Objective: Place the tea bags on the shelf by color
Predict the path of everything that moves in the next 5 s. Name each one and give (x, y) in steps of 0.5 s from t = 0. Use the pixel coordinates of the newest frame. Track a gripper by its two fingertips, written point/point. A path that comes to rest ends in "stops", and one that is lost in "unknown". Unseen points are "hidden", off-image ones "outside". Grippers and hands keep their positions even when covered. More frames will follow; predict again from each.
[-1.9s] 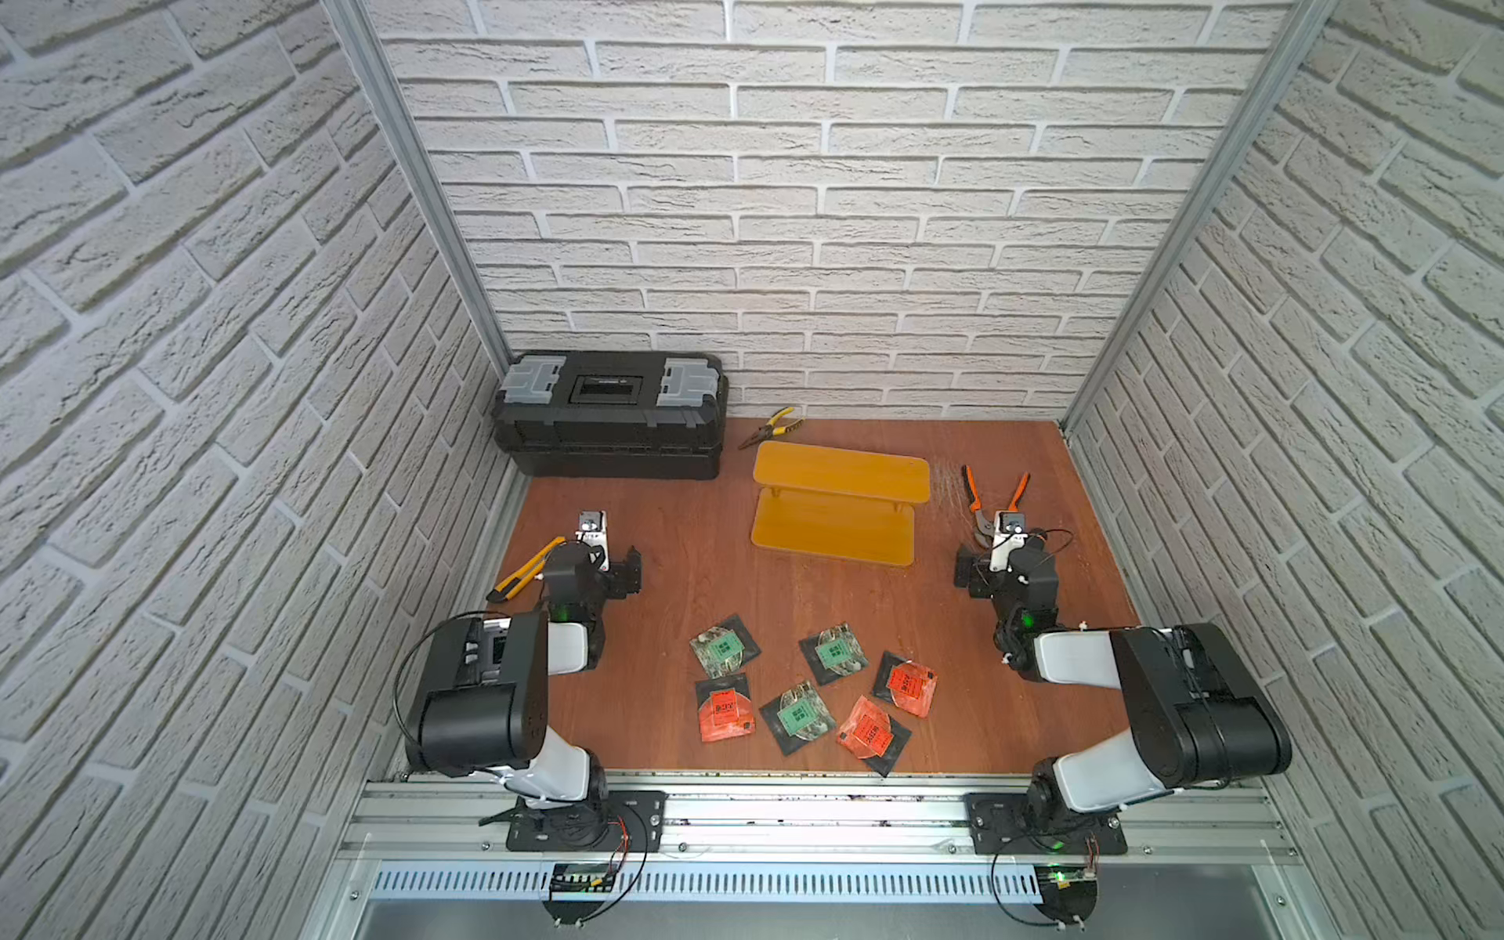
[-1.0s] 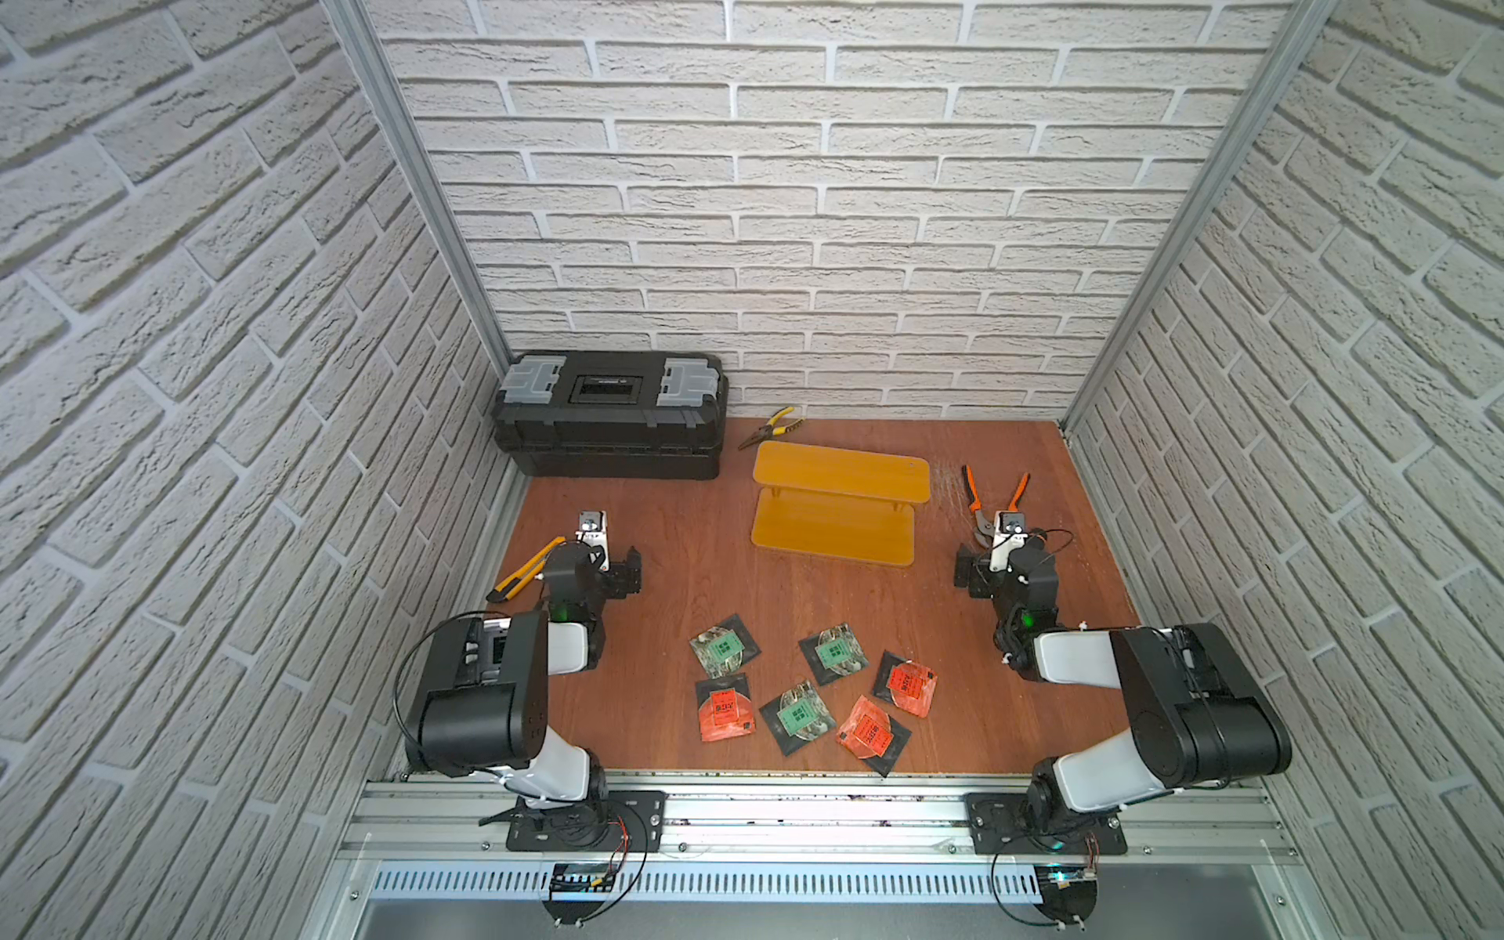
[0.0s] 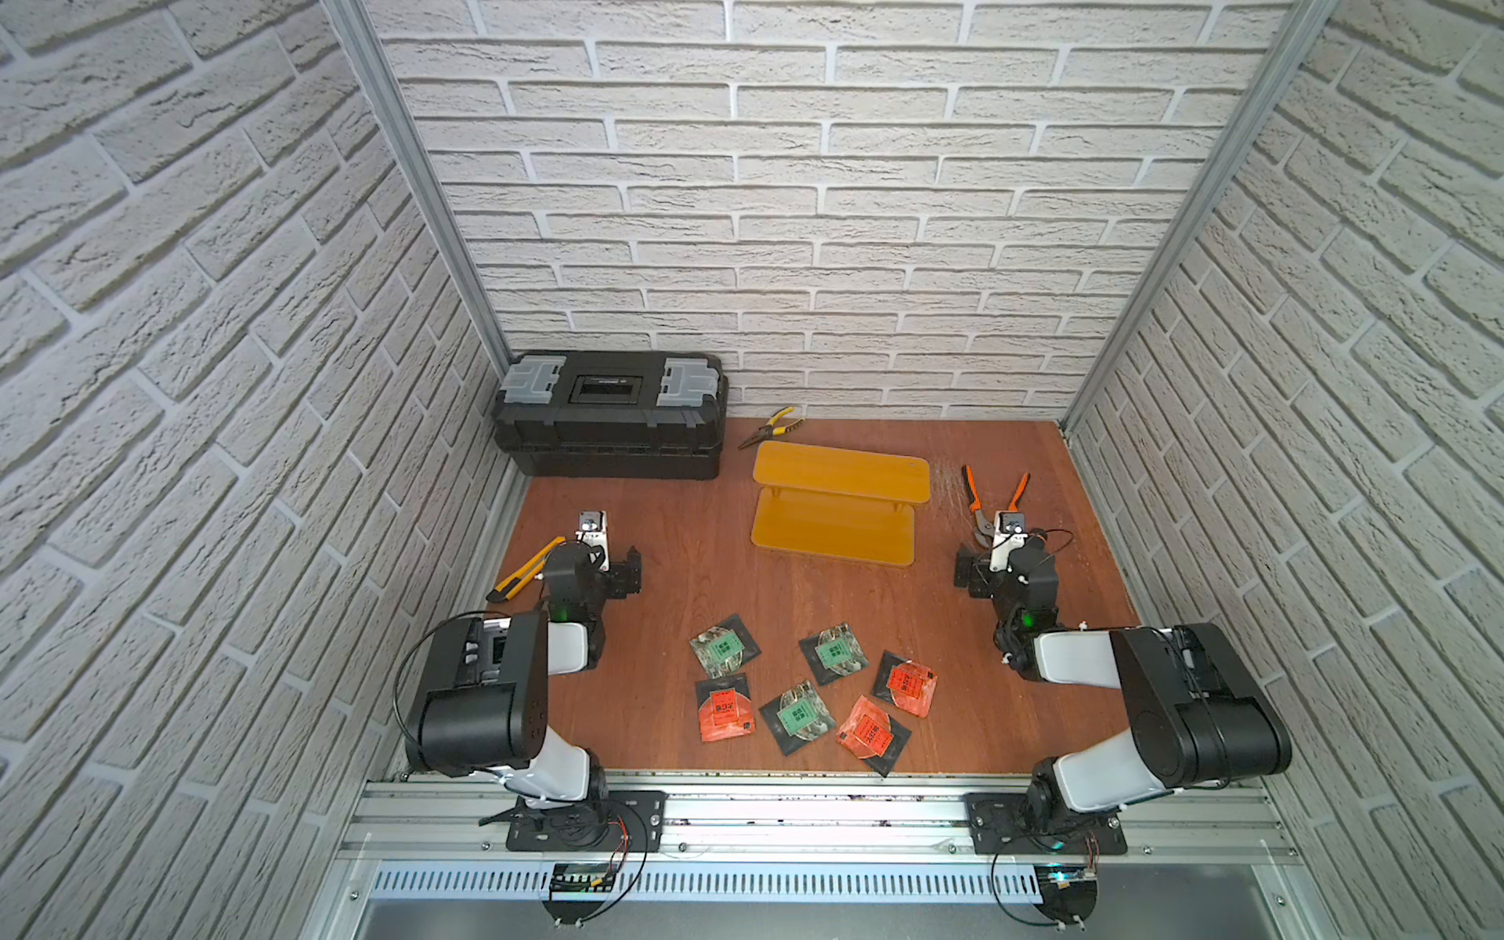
robot's left gripper: (576, 549)/(632, 550) (566, 520)/(625, 520) (532, 554)/(580, 523) (618, 567)/(666, 553) (678, 610)/(728, 612) (686, 660)/(736, 659) (679, 694)/(727, 685) (681, 710)/(722, 699) (687, 716)/(720, 707) (695, 713)/(723, 706) (699, 709)/(721, 703)
robot's right gripper: (961, 546)/(1017, 548) (975, 518)/(1034, 524) (985, 523)/(1045, 533) (939, 578)/(983, 578) (889, 657)/(925, 651) (808, 703)/(841, 688) (751, 700)/(779, 691) (739, 701)/(759, 695) stops

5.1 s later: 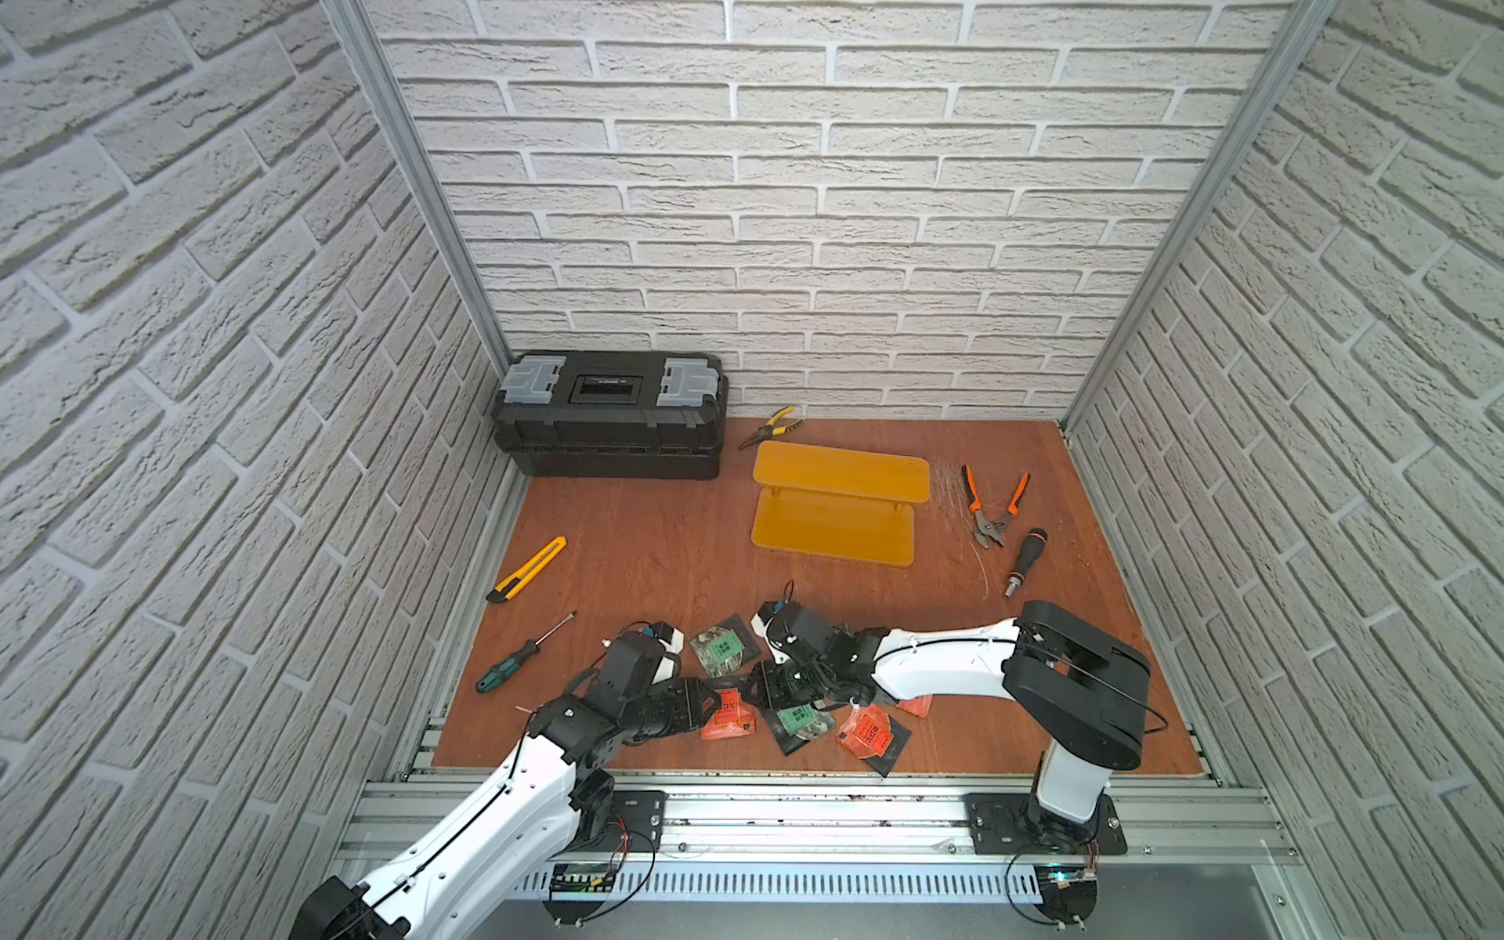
red tea bag: (726, 707) (726, 707) (726, 707) (726, 707) (728, 706) (731, 703) (757, 656) (766, 623) (760, 615) stops
robot's left gripper: (698, 708)/(721, 702) (701, 701)/(723, 695) (705, 700)/(726, 695) (705, 702)/(726, 697) (705, 702)/(726, 696) (683, 686)/(726, 675) (681, 667)/(723, 654) (700, 649)/(731, 637) (716, 641)/(739, 629) (727, 628)/(740, 621) (733, 623)/(738, 621)
robot's right gripper: (742, 695)/(758, 693) (742, 695)/(758, 692) (744, 691)/(759, 689) (741, 689)/(753, 688) (742, 691)/(746, 691) (745, 683)/(746, 683) (772, 641)/(773, 641) (787, 611)/(788, 611) (780, 599)/(781, 600) stops

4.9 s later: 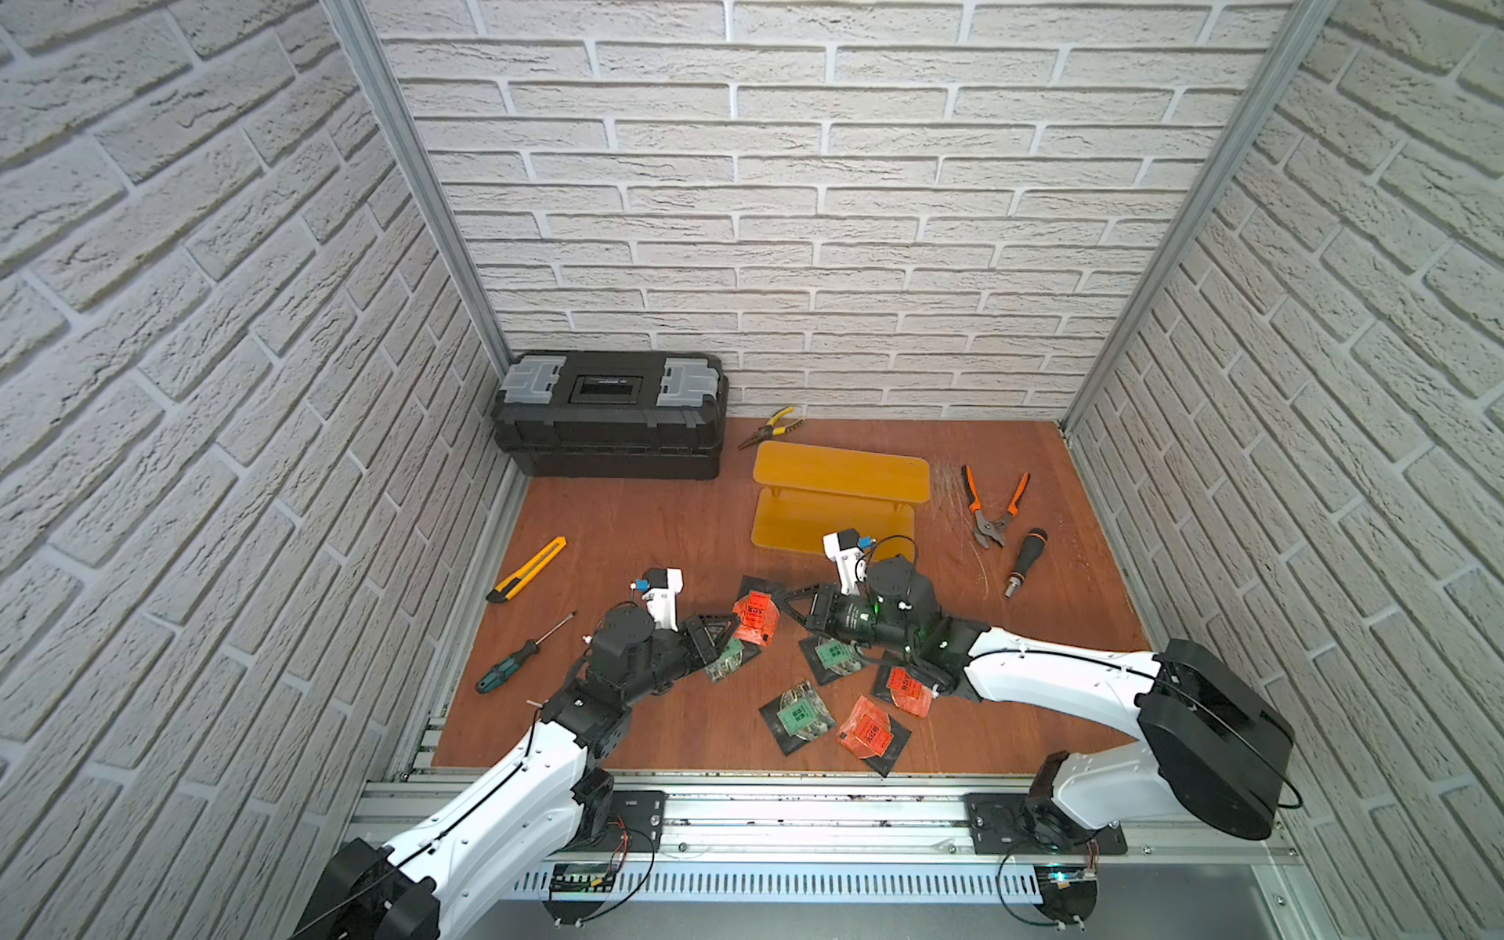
red tea bag: (757, 611) (757, 611) (757, 609) (761, 584) (765, 557) (767, 532) (773, 524) stops
robot's left gripper: (732, 624)/(738, 621) (735, 622)/(736, 621) (737, 611)/(738, 611) (747, 588)/(748, 587) (750, 557)/(751, 557) (750, 531)/(751, 531) (755, 528)/(756, 527) stops
robot's right gripper: (777, 599)/(778, 600) (778, 600)/(779, 601) (780, 605)/(795, 610) (825, 600)/(851, 602) (893, 607)/(927, 605) (910, 612)/(946, 610) stops

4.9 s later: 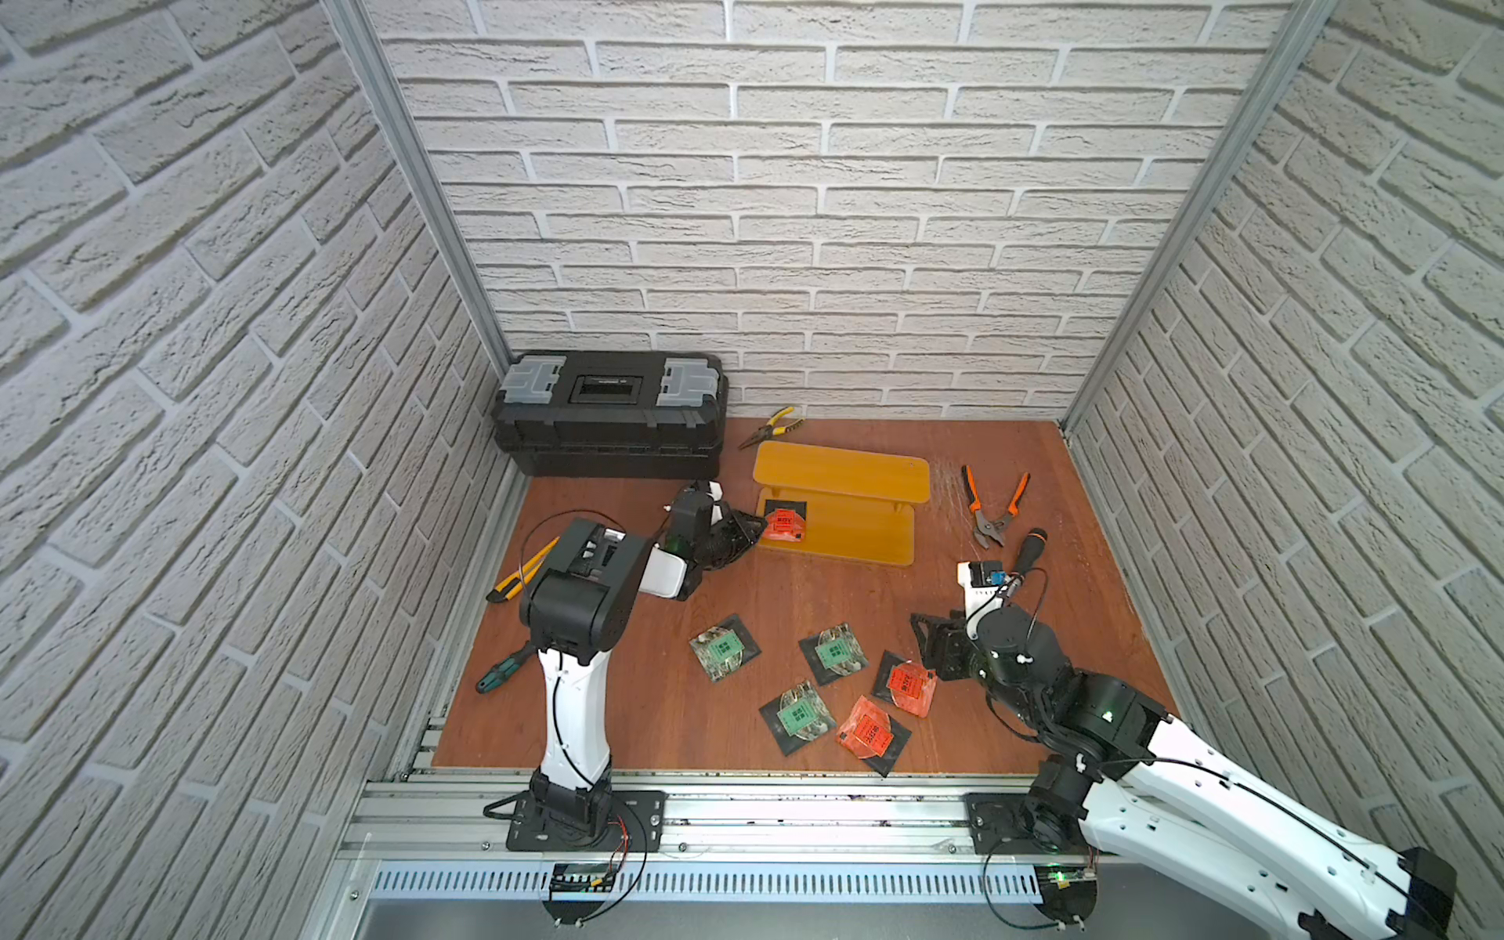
robot's left gripper: (759, 530)/(767, 523) (741, 535)/(761, 517) (722, 565)/(757, 544) (728, 600)/(771, 594) (722, 613)/(767, 608) (736, 624)/(781, 623) (746, 639)/(792, 643) (758, 654)/(803, 660) (779, 666)/(814, 673) (818, 676)/(843, 683) (836, 698)/(856, 703)
robot's right gripper: (913, 617)/(951, 614) (909, 621)/(950, 618) (884, 659)/(919, 653) (883, 709)/(913, 705) (884, 712)/(915, 709) (882, 727)/(913, 724) (875, 748)/(906, 745) (856, 754)/(886, 751) (852, 742)/(881, 738) (869, 729)/(898, 726) (881, 729)/(908, 728)

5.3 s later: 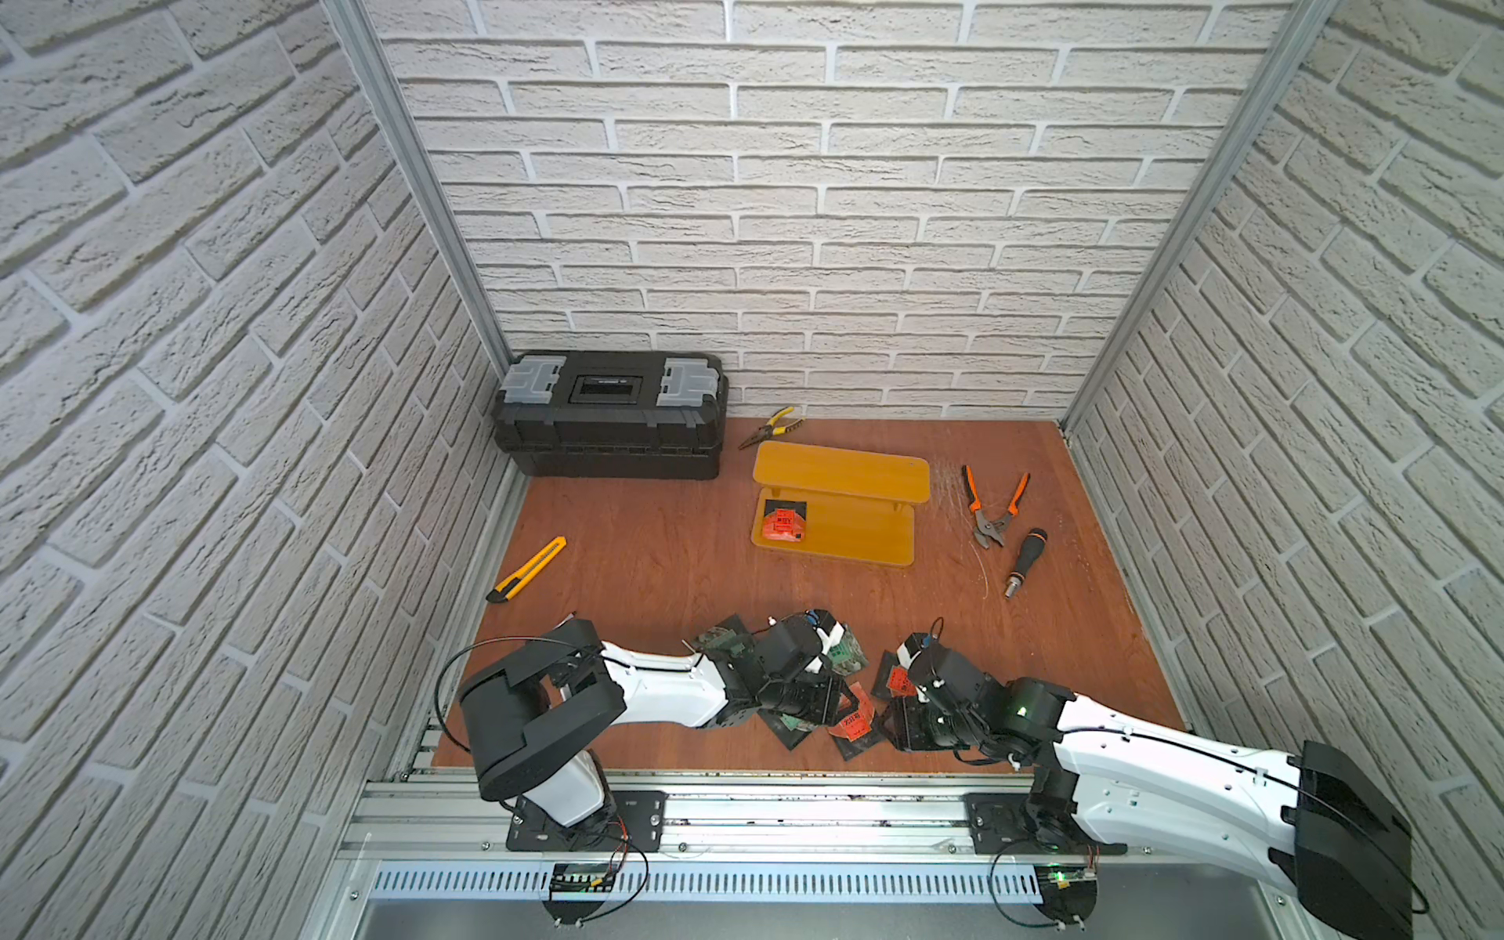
red tea bag: (858, 719) (858, 719) (858, 717) (858, 716) (859, 704) (861, 674) (850, 642) (835, 617) (830, 608) stops
robot's left gripper: (838, 702)/(857, 707) (835, 706)/(853, 711) (838, 705)/(856, 709) (838, 704)/(855, 708) (807, 668)/(835, 671) (771, 643)/(811, 642) (763, 649)/(799, 643) (773, 639)/(802, 632) (792, 626)/(811, 620) (806, 626)/(816, 622) (809, 622)/(815, 620)
robot's right gripper: (879, 726)/(904, 726) (874, 729)/(898, 729) (873, 728)/(892, 729) (880, 728)/(883, 728) (879, 715)/(880, 715) (886, 690)/(887, 690) (869, 656)/(870, 657) (851, 632)/(852, 633) (844, 623)/(845, 623) stops

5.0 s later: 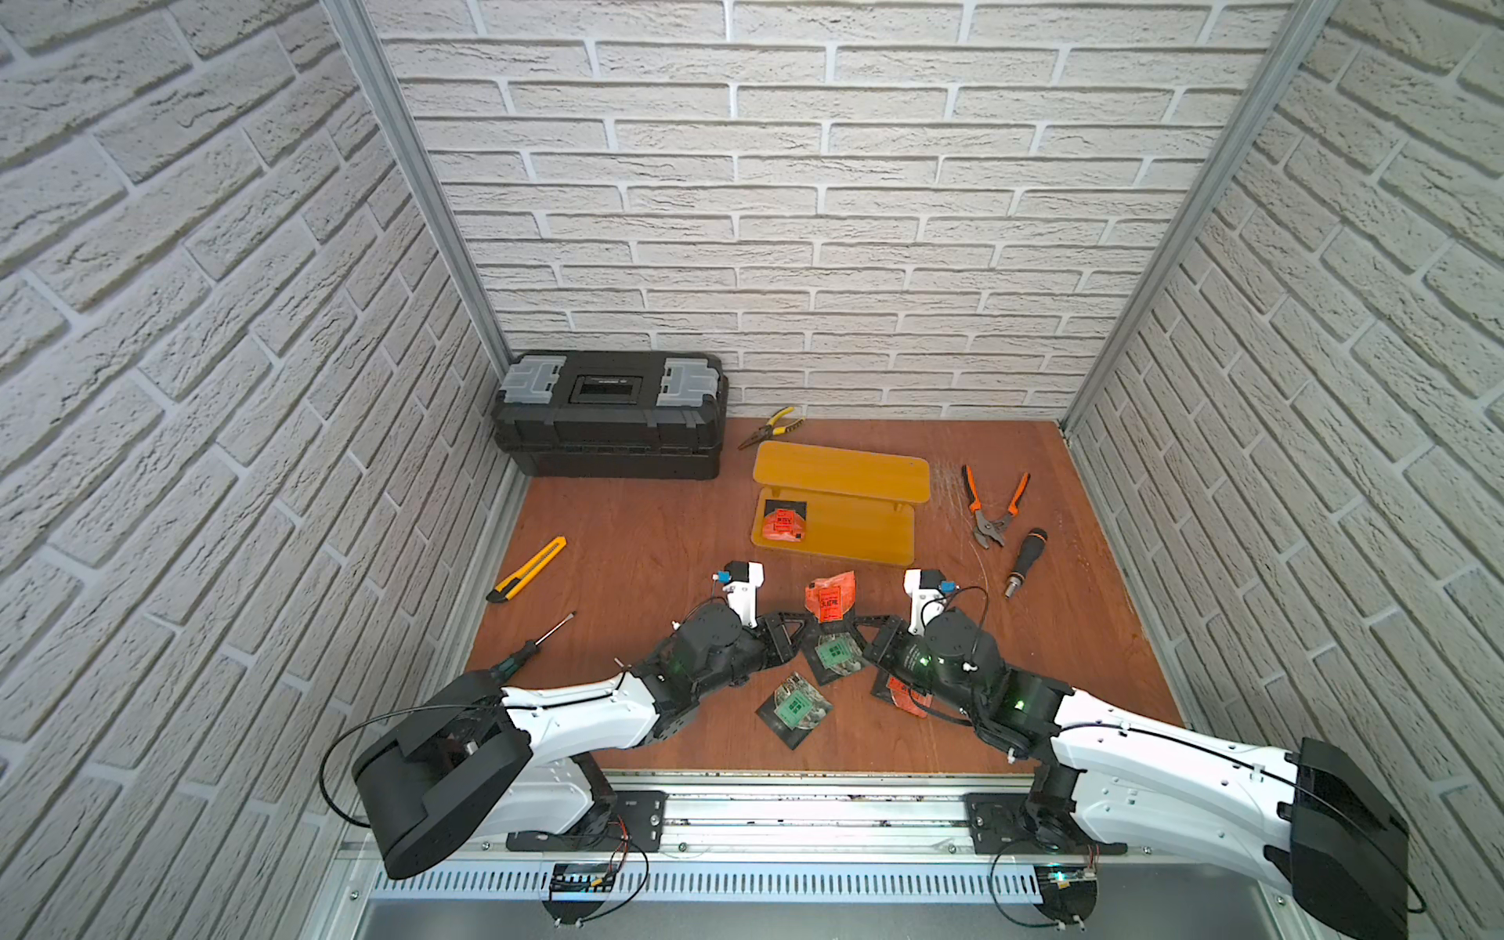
red tea bag: (832, 604) (832, 605) (827, 604) (820, 600) (820, 578) (824, 548) (828, 533) stops
robot's left gripper: (810, 622)/(815, 620) (812, 621)/(813, 621) (811, 615)/(812, 615) (810, 606)/(811, 606) (817, 578)/(817, 578) (817, 555)/(817, 555) (821, 537)/(822, 537) stops
robot's right gripper: (846, 621)/(847, 622) (847, 622)/(849, 623) (845, 617)/(864, 628) (892, 622)/(918, 631) (928, 625)/(956, 631) (940, 628)/(968, 635) (947, 628)/(976, 635) stops

